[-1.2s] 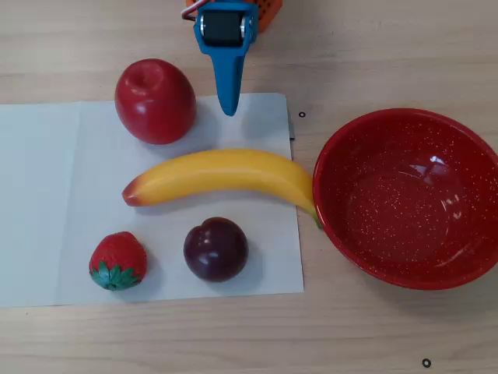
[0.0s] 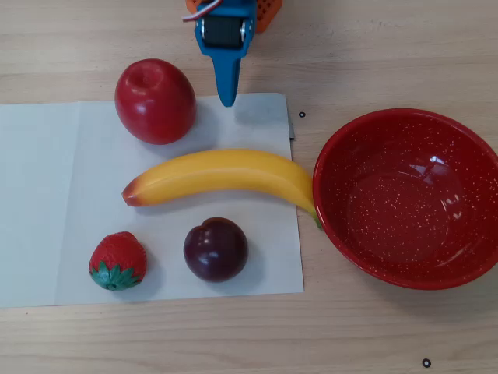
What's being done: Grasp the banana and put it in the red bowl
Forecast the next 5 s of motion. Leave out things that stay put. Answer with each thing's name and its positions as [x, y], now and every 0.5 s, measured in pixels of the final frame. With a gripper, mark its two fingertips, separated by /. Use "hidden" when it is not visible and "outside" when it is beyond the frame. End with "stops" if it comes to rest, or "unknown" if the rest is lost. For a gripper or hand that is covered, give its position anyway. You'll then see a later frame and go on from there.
yellow banana: [224, 176] [224, 176] [224, 176] [224, 176] [224, 176] [224, 177] [224, 177] [224, 178] [225, 174] [213, 152] [198, 135]
blue robot gripper: [227, 105]/[228, 100] [222, 74]/[223, 71] [214, 84]/[215, 79] [212, 138]/[213, 117] [217, 189]/[218, 131] [232, 212]/[230, 142] [234, 218]/[232, 149] [230, 215]/[229, 153] [227, 195]/[227, 149] [215, 173]/[216, 132] [200, 160]/[203, 122]

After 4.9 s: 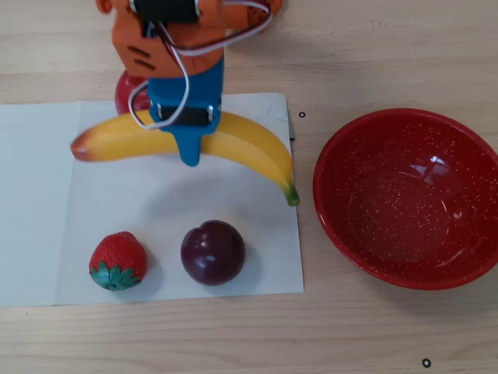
yellow banana: [189, 140] [234, 114] [293, 91] [388, 94] [391, 149] [397, 199] stops
blue robot gripper: [191, 164]/[195, 126] [235, 145]/[236, 106] [295, 127]/[287, 89] [393, 129]/[363, 97] [397, 165]/[369, 140] [425, 155]/[384, 137] [400, 103]/[387, 97] [303, 65]/[301, 60] [245, 75]/[245, 71] [238, 108]/[238, 102] [237, 121]/[237, 116]

